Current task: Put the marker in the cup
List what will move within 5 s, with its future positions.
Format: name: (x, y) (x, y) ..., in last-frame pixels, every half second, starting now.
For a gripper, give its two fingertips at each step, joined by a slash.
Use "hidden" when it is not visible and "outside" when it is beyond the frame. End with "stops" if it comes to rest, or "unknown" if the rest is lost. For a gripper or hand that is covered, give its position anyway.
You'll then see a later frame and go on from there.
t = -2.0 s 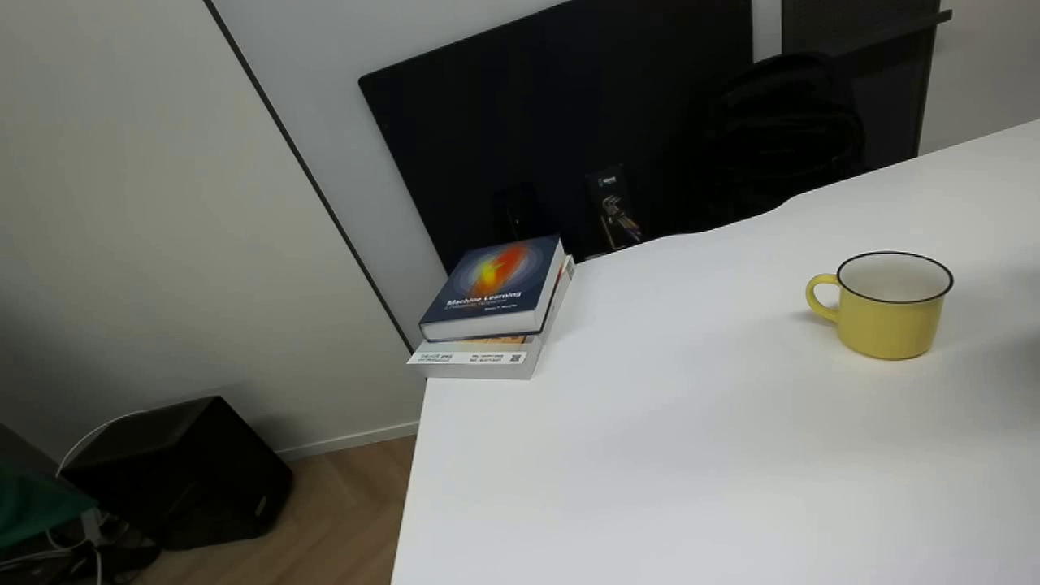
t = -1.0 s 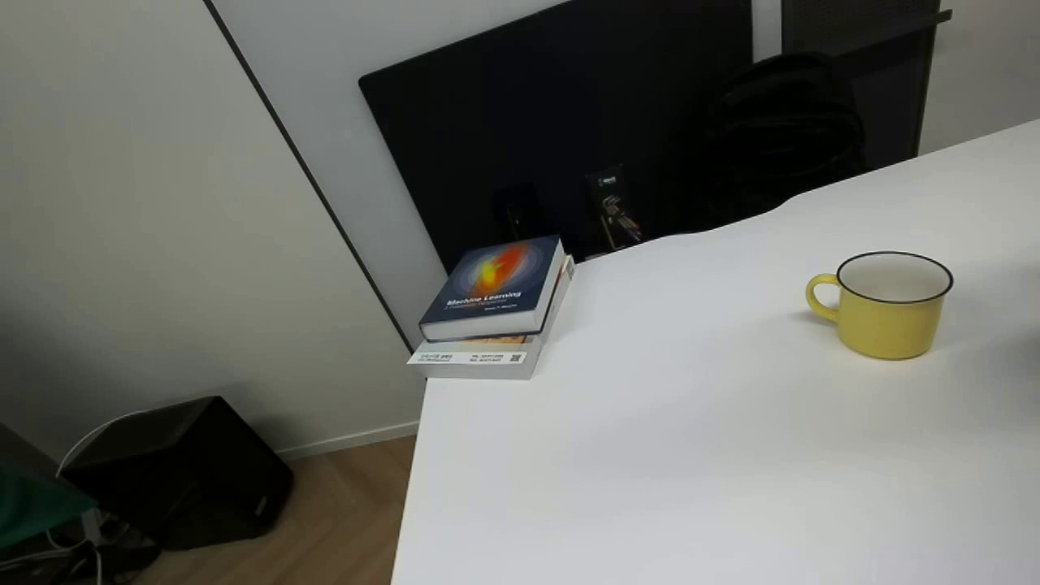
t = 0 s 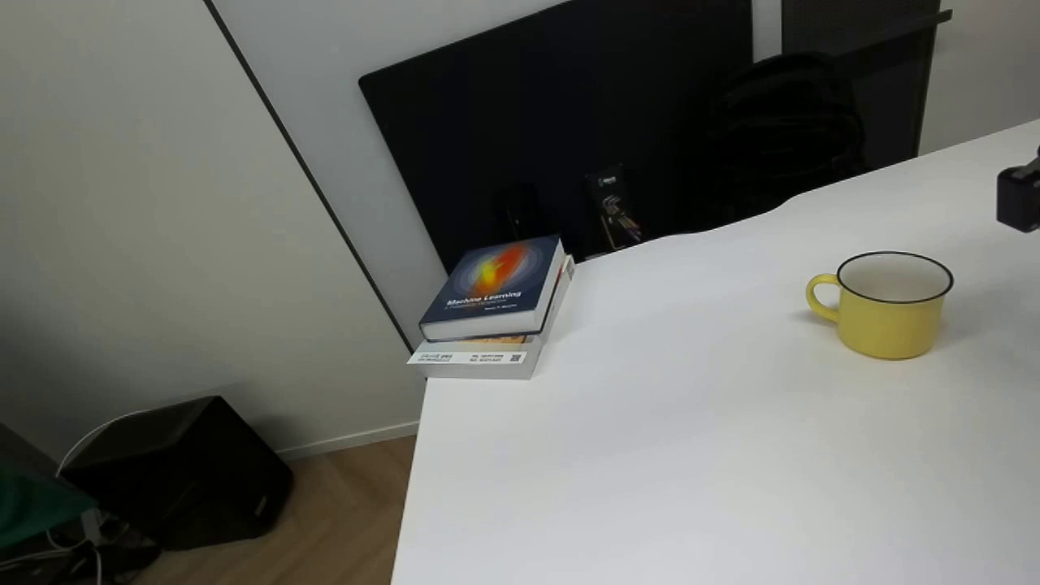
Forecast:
white marker with blue cap: hidden (1020, 210) (964, 204) (903, 199) (860, 197) (858, 231) (886, 274) (895, 283) (904, 291) stops
yellow cup: (889, 304) (889, 304) (889, 304) (889, 304) (889, 304) (889, 304) (891, 305) (900, 309) (909, 313) stops
gripper: outside (993, 195)/(971, 204) (915, 160)/(895, 170) (871, 162)/(852, 171) (838, 161)/(820, 168) (835, 198)/(817, 205) (877, 239)/(844, 252) (920, 232)/(848, 258) (940, 231)/(861, 259) (968, 217)/(883, 244) (966, 219)/(882, 246)

